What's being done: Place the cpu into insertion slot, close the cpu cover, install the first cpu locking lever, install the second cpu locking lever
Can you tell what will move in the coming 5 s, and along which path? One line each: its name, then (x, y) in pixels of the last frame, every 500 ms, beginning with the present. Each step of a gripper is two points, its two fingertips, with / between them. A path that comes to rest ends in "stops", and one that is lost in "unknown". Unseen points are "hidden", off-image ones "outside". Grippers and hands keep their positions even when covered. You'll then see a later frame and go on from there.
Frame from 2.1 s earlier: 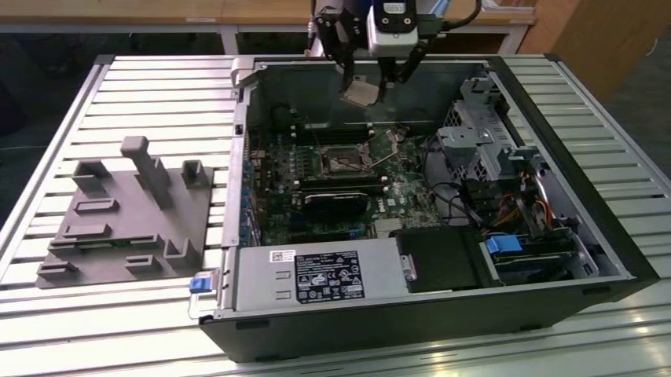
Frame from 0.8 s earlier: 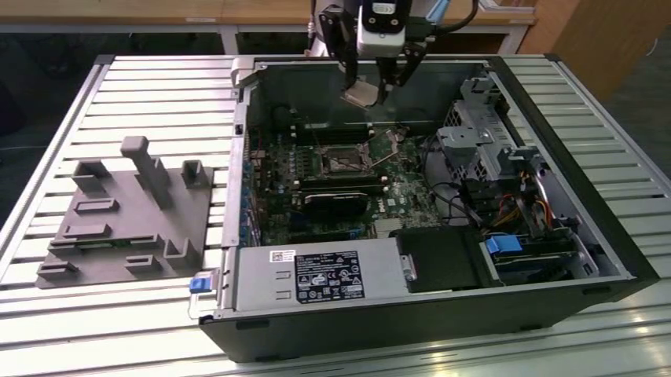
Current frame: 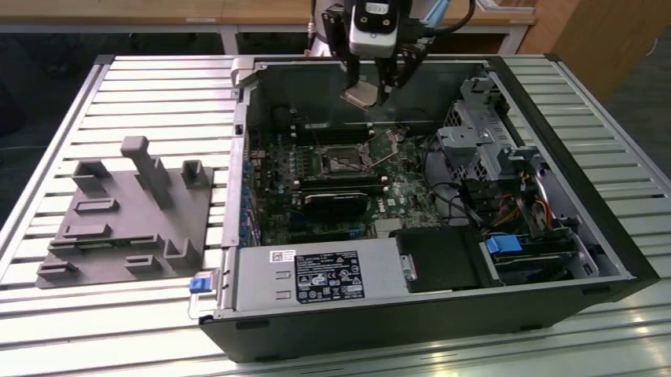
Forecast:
gripper: (378, 110)/(353, 97) (379, 111)/(354, 97) (379, 112)/(355, 96) (378, 113)/(357, 97) (378, 114)/(358, 97) (378, 115)/(359, 97) (378, 116)/(359, 98) (377, 119)/(360, 100) (376, 122)/(361, 103) stops

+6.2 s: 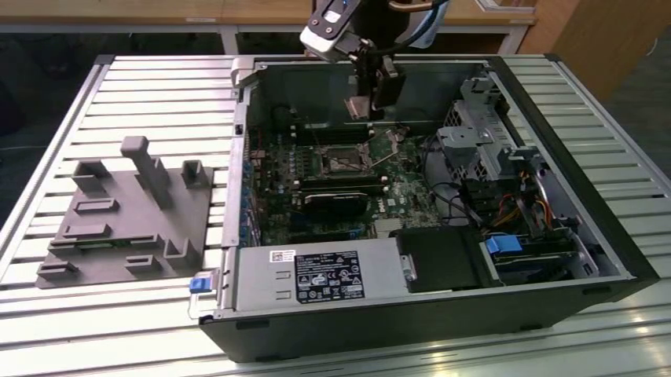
silver CPU chip: (363, 107) (362, 109) (361, 111) (361, 113) (361, 115) (361, 116) (361, 116) (361, 117) (360, 118) stops
gripper: (373, 128)/(364, 107) (372, 130)/(364, 109) (371, 131)/(364, 110) (370, 134)/(363, 113) (370, 135)/(363, 115) (370, 136)/(363, 116) (370, 137)/(363, 116) stops

